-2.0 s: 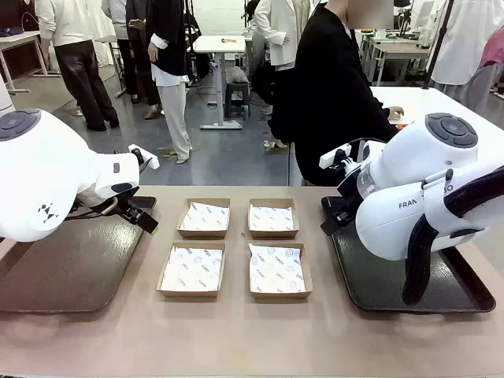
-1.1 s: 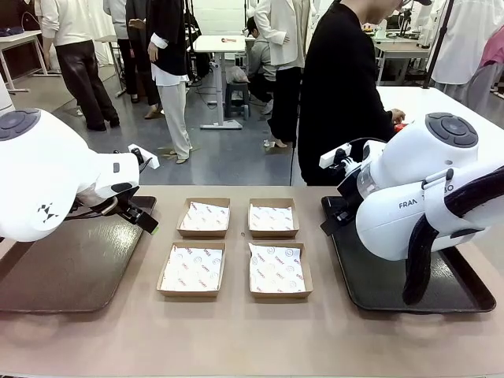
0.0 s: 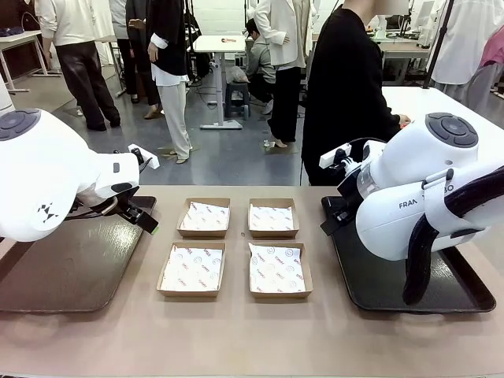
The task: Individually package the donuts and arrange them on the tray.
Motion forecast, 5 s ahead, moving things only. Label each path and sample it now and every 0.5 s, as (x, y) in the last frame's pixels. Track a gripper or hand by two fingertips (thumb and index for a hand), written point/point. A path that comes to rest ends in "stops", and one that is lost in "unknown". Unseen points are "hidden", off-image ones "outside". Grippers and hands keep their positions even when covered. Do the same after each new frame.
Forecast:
red glazed donut: (405, 129) hidden hidden hidden hidden (405, 129) (405, 129) (404, 125) (402, 115) (398, 109) (381, 116)
yellow sprinkled donut: hidden hidden hidden hidden hidden (443, 143) (443, 143) (443, 138) (441, 128) (436, 121) (405, 130)
dark donut with white sprinkles: hidden hidden hidden (430, 130) (430, 130) (430, 130) (430, 130) (430, 126) (428, 115) (426, 108) (412, 119)
chocolate donut with orange sprinkles: hidden hidden hidden hidden hidden (417, 142) (417, 142) (415, 138) (412, 127) (404, 120) (373, 125)
small black serving tray: hidden hidden hidden (429, 140) (429, 140) (429, 140) (429, 140) (428, 136) (425, 126) (419, 119) (393, 128)
hand on the left: outside outside outside outside outside (454, 152)/(452, 158) (455, 153)/(452, 159) (454, 148)/(451, 155) (451, 137)/(448, 144) (441, 130)/(437, 136) (395, 137)/(390, 143)
hand on the right: (403, 124)/(411, 122) (402, 123)/(410, 121) (403, 123)/(411, 121) (404, 123)/(412, 121) (404, 123)/(412, 121) (405, 123)/(412, 122) (405, 123)/(412, 122) (406, 119)/(413, 118) (407, 109)/(413, 110) (407, 103)/(413, 104) (403, 112)/(408, 112)
robot's left gripper: (154, 231)/(128, 214) (150, 232)/(124, 215) (122, 225)/(96, 209) (70, 242)/(46, 222) (69, 244)/(45, 223) (85, 220)/(70, 229) (66, 181)/(64, 215) (22, 181)/(25, 217) (10, 180)/(13, 216) stops
robot's right gripper: (350, 214)/(323, 231) (359, 216)/(333, 235) (400, 214)/(372, 234) (442, 219)/(411, 239) (438, 219)/(407, 240) (440, 244)/(415, 235) (464, 241)/(461, 204) (497, 253)/(499, 215) outside stops

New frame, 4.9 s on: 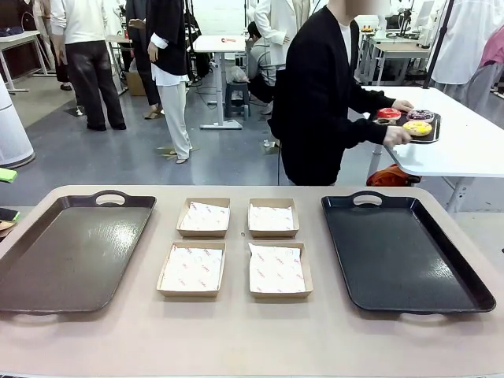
red glazed donut: (388, 114) (351, 123) (302, 122) (276, 126) (270, 133) (267, 140) (254, 144) (250, 146) (257, 142) (267, 137) (269, 133)
yellow sprinkled donut: (417, 128) (354, 136) (284, 133) (240, 135) (227, 143) (220, 153) (207, 156) (203, 158) (211, 154) (223, 149) (227, 145)
dark donut with white sprinkles: (421, 117) (377, 129) (318, 131) (281, 138) (273, 147) (270, 156) (257, 159) (254, 160) (261, 157) (272, 152) (273, 147)
chocolate donut with orange sprinkles: (384, 124) (330, 128) (271, 124) (240, 125) (230, 131) (224, 139) (211, 142) (206, 144) (213, 140) (225, 136) (228, 132)
small black serving tray: (402, 126) (354, 135) (294, 133) (259, 137) (249, 145) (244, 153) (231, 157) (227, 159) (235, 155) (247, 151) (249, 146)
hand on the left: (410, 136)/(406, 143) (335, 140)/(329, 145) (259, 134)/(253, 137) (214, 132)/(208, 135) (199, 138)/(192, 142) (190, 147)/(182, 150) (175, 151)/(167, 154) (170, 154)/(161, 156) (179, 150)/(170, 153) (192, 145)/(184, 149) (196, 142)/(188, 146)
hand on the right: (409, 109)/(413, 109) (381, 121)/(387, 123) (334, 127)/(341, 129) (307, 138)/(314, 141) (303, 147)/(311, 151) (303, 156)/(312, 160) (291, 159)/(300, 163) (288, 160)/(297, 164) (294, 157)/(303, 161) (304, 152)/(312, 155) (303, 147)/(312, 151)
robot's right gripper: outside (502, 255)/outside (502, 255)/outside (502, 255)/outside (502, 255)/outside (502, 255)/outside (502, 255)/outside (497, 251)/(498, 214) (499, 237)/(494, 200) (447, 199)/(420, 170) (381, 178)/(348, 166)

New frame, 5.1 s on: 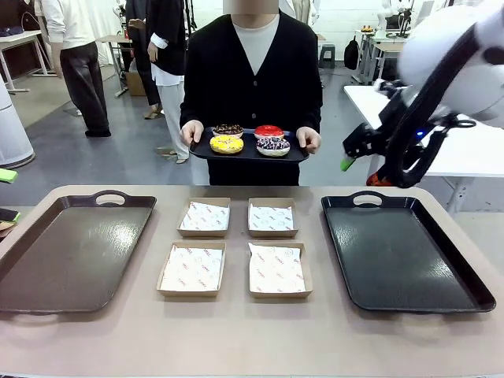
robot's right gripper: (375, 179)/(341, 170) (367, 186)/(330, 182) (366, 186)/(329, 181) (366, 186)/(329, 181) (342, 180)/(305, 178) (314, 191)/(279, 188) (312, 199)/(280, 195) (316, 205)/(284, 202) (315, 204)/(284, 201) (310, 208)/(279, 205) (307, 215)/(279, 212)

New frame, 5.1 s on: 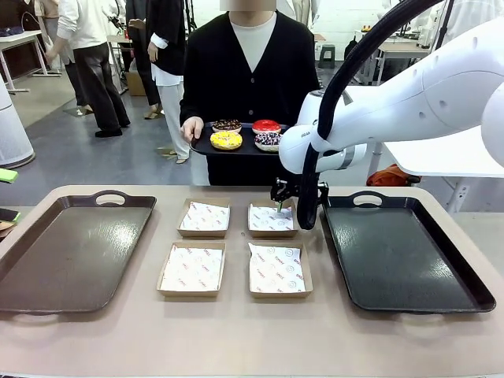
red glazed donut: (266, 127) (266, 127) (266, 127) (266, 127) (267, 127) (265, 128) (266, 129) (266, 131) (267, 137) (268, 150) (269, 164)
yellow sprinkled donut: (226, 140) (226, 140) (226, 141) (226, 141) (226, 141) (224, 143) (225, 146) (226, 150) (227, 153) (228, 156) (229, 159)
dark donut with white sprinkles: (270, 142) (270, 142) (270, 142) (270, 142) (270, 142) (269, 143) (269, 144) (270, 146) (271, 148) (272, 150) (272, 153)
chocolate donut with orange sprinkles: (227, 127) (227, 127) (227, 127) (227, 127) (227, 127) (225, 128) (226, 132) (226, 136) (226, 139) (226, 142) (226, 145)
small black serving tray: (249, 141) (249, 141) (249, 141) (249, 141) (249, 141) (247, 143) (248, 146) (249, 149) (249, 151) (250, 154) (250, 156)
paper-lined cardboard box: (272, 217) (272, 217) (275, 217) (279, 216) (280, 178) (274, 163) stops
hand on the left: (197, 137)/(189, 142) (197, 137)/(189, 142) (197, 138)/(189, 142) (197, 138)/(189, 143) (197, 138)/(189, 143) (194, 140)/(187, 144) (223, 138)/(221, 142) (251, 137)/(254, 140) (266, 140)/(272, 145) (263, 151)/(263, 161) (259, 161)/(255, 177)
robot's right gripper: (305, 216)/(279, 214) (298, 217)/(283, 215) (292, 216)/(292, 216) (300, 211)/(299, 211) (302, 174)/(301, 174) (297, 157)/(297, 157) stops

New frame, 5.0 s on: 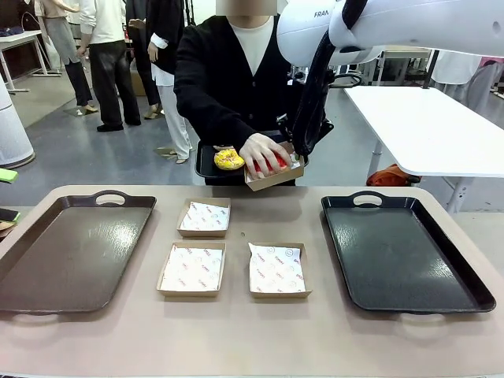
red glazed donut: (269, 164) (273, 163) (279, 160) (312, 162) (350, 179) (366, 197) (368, 202) (368, 203) (368, 203) (368, 203) (365, 207)
yellow sprinkled donut: (229, 159) (223, 158) (215, 158) (212, 157) (218, 154) (229, 151) (234, 148) (235, 145) (232, 146) stops
dark donut with white sprinkles: (272, 153) (268, 153) (260, 155) (258, 155) (264, 153) (274, 150) (279, 148) (280, 146) (276, 146) stops
chocolate donut with orange sprinkles: (226, 145) (221, 143) (213, 143) (210, 142) (216, 140) (228, 137) (233, 134) (233, 132) (230, 132) stops
small black serving tray: (250, 156) (245, 155) (237, 156) (234, 156) (240, 154) (251, 150) (256, 148) (257, 146) (254, 146) stops
paper-lined cardboard box: (274, 166) (277, 165) (286, 161) (320, 162) (359, 179) (375, 197) (378, 202) (377, 203) (377, 203) (377, 203) (375, 207)
hand on the left: (259, 161)/(255, 177) (224, 144)/(220, 151) (192, 150)/(186, 155) (180, 152)/(172, 156) (186, 150)/(179, 153) (198, 146)/(192, 149) (203, 142)/(197, 146) (204, 139)/(198, 144) (201, 141)/(194, 144) stops
hand on the right: (298, 147)/(305, 150) (294, 148)/(302, 151) (288, 150)/(295, 153) (286, 151)/(293, 154) (292, 150)/(299, 153) (303, 147)/(310, 151) (307, 146)/(314, 149) (306, 146)/(313, 149) (304, 143)/(311, 147) stops
robot's left gripper: (13, 181)/(16, 218) (13, 181)/(16, 218) (27, 182)/(24, 216) (74, 155)/(53, 182) (132, 154)/(98, 170) (166, 173)/(130, 180) (183, 188)/(148, 189) (190, 208)/(157, 208) (189, 213)/(157, 212) stops
robot's right gripper: (297, 158)/(297, 158) (297, 158)/(297, 158) (300, 156)/(300, 156) (344, 152)/(344, 152) (383, 174)/(382, 173) (393, 192)/(393, 192) (396, 202)/(395, 201) (395, 200)/(395, 200) (395, 200)/(395, 200) (395, 200)/(395, 200) (393, 208)/(392, 208)

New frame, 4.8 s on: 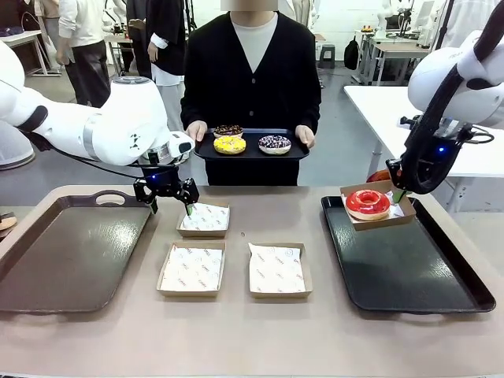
red glazed donut: (368, 205) (362, 210) (358, 207) (353, 210) (351, 211) (349, 212) (350, 212) (350, 213) stops
paper-lined cardboard box: (377, 205) (371, 210) (366, 208) (361, 210) (358, 211) (356, 212) (357, 212) (358, 213) (359, 216) stops
robot's left gripper: (189, 214)/(157, 213) (194, 211)/(163, 210) (198, 211)/(167, 210) (198, 212)/(168, 211) (197, 212)/(167, 212) (199, 214)/(168, 213) (198, 214)/(168, 213) (198, 214)/(168, 213) (198, 214)/(168, 213) (198, 216)/(170, 216) (191, 218)/(177, 217)
robot's right gripper: (395, 203)/(394, 203) (388, 210)/(387, 210) (383, 205)/(382, 205) (376, 210)/(375, 209) (373, 211)/(373, 211) (370, 211)/(369, 211) (373, 211)/(373, 211) (375, 210)/(375, 210) (381, 209)/(371, 207) (388, 211)/(363, 205) (391, 210)/(361, 203)

